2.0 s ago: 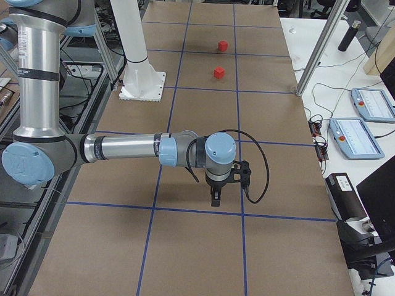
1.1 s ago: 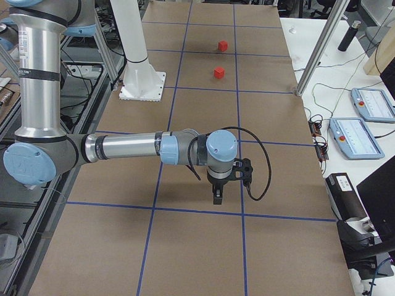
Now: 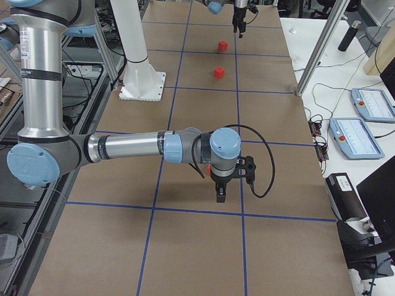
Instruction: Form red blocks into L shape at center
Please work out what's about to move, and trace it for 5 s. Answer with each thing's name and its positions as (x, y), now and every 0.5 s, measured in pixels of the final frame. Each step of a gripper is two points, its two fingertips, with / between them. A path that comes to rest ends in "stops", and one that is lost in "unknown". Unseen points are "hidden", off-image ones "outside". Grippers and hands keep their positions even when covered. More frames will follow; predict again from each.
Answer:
red cube: (219, 73) (219, 73) (219, 73) (219, 73) (219, 73) (220, 72) (222, 69) (225, 68) (230, 76) (236, 83) (236, 85)
robot's left gripper: (235, 34)/(240, 39) (221, 53)/(227, 60) (215, 62)/(221, 69) (216, 66)/(223, 73) (216, 67)/(222, 74) (216, 68)/(222, 75) (218, 69)/(222, 73) (223, 64)/(226, 69) (232, 75)/(233, 80) (236, 81)/(236, 86) (237, 82)/(236, 88)

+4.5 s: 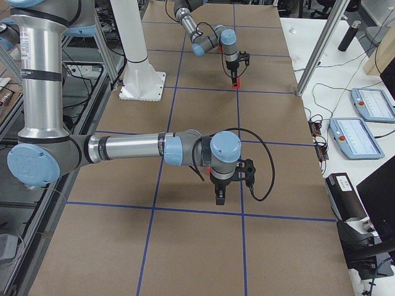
robot's left gripper: (236, 81)/(236, 86) (237, 82)/(236, 88) (237, 83)/(237, 88) (237, 85)/(237, 91) (238, 83)/(238, 91) (239, 79)/(240, 88) (248, 67)/(249, 75) (249, 55)/(251, 62) stops
robot's right gripper: (219, 177)/(219, 200) (219, 178)/(219, 200) (219, 178)/(219, 200) (219, 178)/(219, 200) (219, 178)/(219, 200) (223, 172)/(225, 194) (225, 168)/(227, 190) (221, 159)/(220, 179) (221, 153)/(216, 170) (221, 153)/(215, 168) (219, 157)/(214, 171)

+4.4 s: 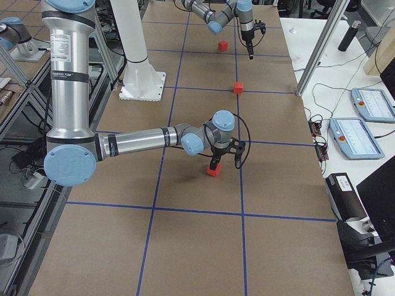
red cube: (214, 169) (214, 169) (214, 169) (214, 169) (214, 169) (214, 169) (221, 145) (230, 120) (233, 101) (228, 91) (223, 81)
robot's left gripper: (250, 52)/(251, 59) (249, 52)/(251, 59) (249, 53)/(251, 60) (249, 53)/(250, 61) (248, 54)/(250, 61) (248, 53)/(250, 61) (249, 52)/(251, 59) (250, 45)/(250, 52) (248, 37)/(247, 44) (247, 29)/(246, 35) (244, 28)/(243, 34)
robot's right gripper: (221, 153)/(214, 169) (220, 156)/(215, 170) (218, 158)/(212, 173) (218, 160)/(212, 174) (219, 162)/(213, 175) (218, 161)/(213, 173) (224, 151)/(222, 159) (236, 117)/(236, 126) (231, 91)/(232, 98) (222, 78)/(224, 84) (223, 77)/(224, 82)

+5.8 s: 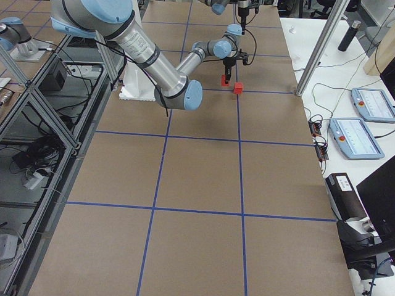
red cube: (225, 81) (227, 83) (228, 85) (230, 86) (231, 85) (231, 85) stops
robot's right gripper: (226, 78)/(226, 83) (228, 81)/(228, 86) (229, 83)/(229, 88) (230, 82)/(231, 87) (231, 82)/(231, 87) (231, 82)/(231, 88) stops

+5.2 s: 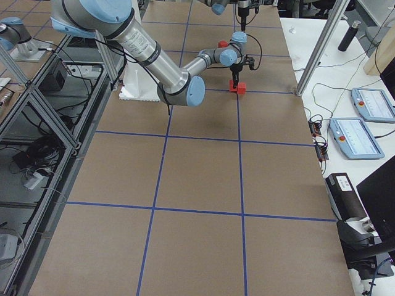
robot's left gripper: (243, 28)/(243, 35) (243, 28)/(243, 35) (243, 28)/(243, 35) (236, 29)/(237, 36) (229, 38)/(232, 44) (227, 38)/(230, 44) (226, 38)/(230, 44) (225, 40)/(229, 47) (222, 42)/(226, 48) stops
robot's right gripper: (234, 83)/(234, 88) (234, 79)/(235, 89) (237, 75)/(238, 84) (243, 71)/(243, 82) (244, 77)/(243, 88) (244, 79)/(243, 90) stops

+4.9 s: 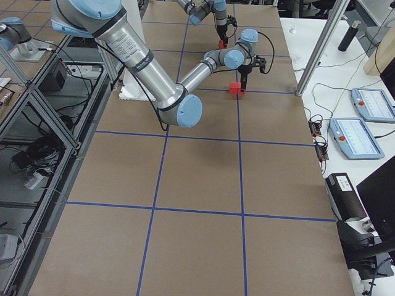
red cube: (223, 46) (228, 45) (234, 45) (239, 46) (240, 49) hidden hidden hidden hidden hidden hidden
robot's left gripper: (222, 44)/(225, 47) (224, 42)/(226, 46) (234, 43)/(234, 47) (241, 45)/(241, 50) (242, 50)/(242, 55) (242, 55)/(246, 59) (244, 60)/(249, 63) (244, 63)/(251, 66) (244, 66)/(251, 68) (241, 71)/(249, 72) (240, 74)/(248, 74)
robot's right gripper: (243, 81)/(242, 91) (242, 81)/(242, 92) (242, 83)/(242, 94) (242, 87)/(242, 98) (244, 87)/(244, 99) (247, 90)/(247, 101) (249, 92)/(249, 104) (249, 93)/(249, 105) (248, 97)/(248, 109) (252, 102)/(251, 114) (254, 103)/(252, 116)

